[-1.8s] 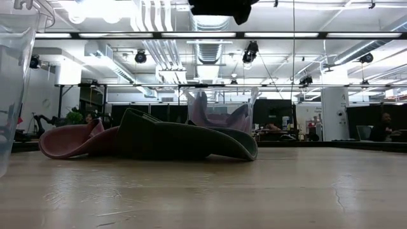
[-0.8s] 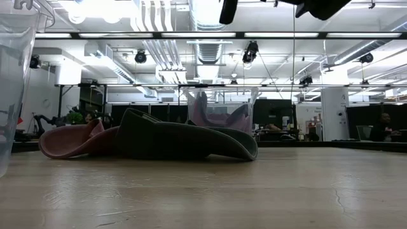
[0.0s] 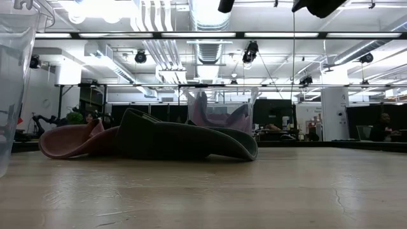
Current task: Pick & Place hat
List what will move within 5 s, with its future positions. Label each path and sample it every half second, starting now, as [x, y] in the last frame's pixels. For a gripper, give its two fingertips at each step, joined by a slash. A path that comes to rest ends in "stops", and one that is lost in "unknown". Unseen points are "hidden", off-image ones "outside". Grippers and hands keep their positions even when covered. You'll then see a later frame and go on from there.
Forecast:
dark green cap: hidden hidden hidden hidden hidden [148, 8] [153, 17] [152, 20] [148, 18] [121, 11] [84, 1]
robot's right gripper: outside outside outside outside outside [183, 18]/[183, 18] [186, 30]/[186, 30] [186, 28]/[186, 29] [186, 27]/[186, 28] [185, 20]/[186, 32] [189, 31]/[192, 53]

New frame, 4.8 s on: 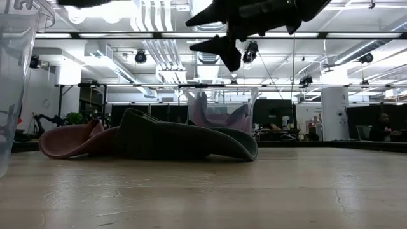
dark green cap: [84, 1] hidden hidden hidden hidden [6, 73] [2, 113] stops
robot's right gripper: [187, 25]/[190, 47] [190, 36]/[194, 57] [192, 39]/[196, 60] [192, 38]/[196, 59] [192, 36]/[195, 57] [192, 36]/[195, 57] [204, 51]/[207, 72] [223, 84]/[228, 97] [246, 121]/[256, 126] [248, 133]/[258, 140] [241, 148]/[252, 157]

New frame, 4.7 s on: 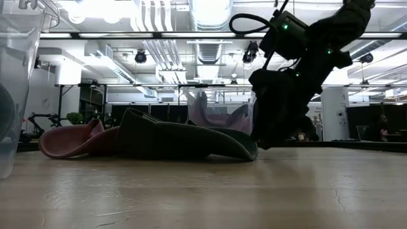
dark green cap: [183, 138] [178, 132] [172, 126] [169, 98] [169, 44] [138, 24] [114, 14] [114, 3] [118, 18] stops
robot's right gripper: [251, 141]/[261, 148] [242, 148]/[251, 156] [237, 139]/[237, 140] [241, 96]/[242, 97] [251, 48]/[251, 48] [227, 21]/[227, 22] [196, 8]/[196, 8] outside outside outside outside

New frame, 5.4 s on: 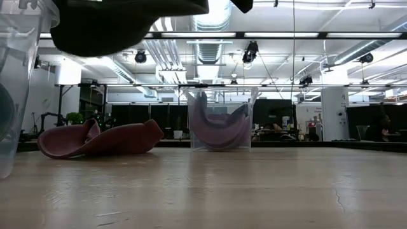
dark green cap: [2, 113] [2, 113] [2, 113] [2, 113] [2, 113] [2, 113] [7, 120] [10, 125] stops
dark green cap: [120, 15] [113, 9] [107, 3] hidden hidden [5, 3] [11, 32] [15, 59] [14, 67] stops
clear plastic bin: [13, 88] [13, 88] [13, 88] [13, 88] [13, 88] [13, 88] [19, 89] [24, 90] stops
robot's left gripper: outside outside outside outside outside outside outside outside outside outside [130, 19]/[122, 10]
robot's right gripper: outside outside outside outside [207, 12]/[213, 24] [213, 30]/[218, 40] [210, 28]/[215, 38] [211, 35]/[217, 44] [204, 41]/[210, 53] [188, 36]/[197, 58] [197, 50]/[205, 71]

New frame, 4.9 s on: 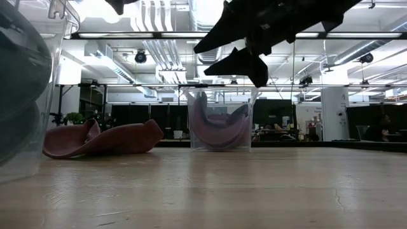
dusty red cap: [100, 139] [100, 139] [100, 139] [100, 139] [101, 140] [102, 140] [103, 140] [110, 135] [128, 112] [161, 74] [184, 43]
robot's left gripper: [122, 10]/outside [144, 59]/[139, 57] [148, 87]/[142, 88] [137, 104]/[141, 105] [132, 112]/[136, 114] [126, 117]/[131, 119] [126, 124]/[132, 126] [123, 130]/[123, 131] [128, 91]/[129, 91] [162, 36]/[162, 36] [174, 4]/[175, 3]
robot's right gripper: [196, 51]/[204, 71] [204, 61]/[210, 79] [215, 78]/[221, 94] [218, 80]/[222, 94] [220, 78]/[224, 93] [220, 78]/[224, 93] [220, 78]/[224, 93] [219, 78]/[223, 93] [220, 78]/[224, 93] [223, 68]/[224, 84] [226, 66]/[225, 82]

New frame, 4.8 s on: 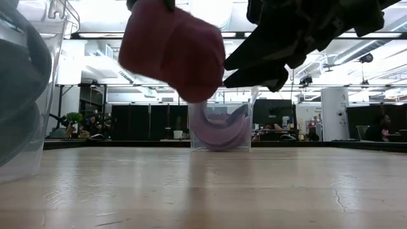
dusty red cap: [175, 48] [197, 35] [232, 19] [268, 6] [272, 1] [269, 0] [265, 0] [264, 0] [242, 21] [213, 105] [215, 121]
robot's left gripper: [168, 14]/[169, 13] outside outside outside outside outside outside outside outside outside outside
robot's right gripper: [225, 67]/[225, 83] [230, 64]/[226, 78] [224, 27]/[222, 41] [232, 32]/[242, 37] [248, 21]/[261, 17] outside outside outside outside outside outside

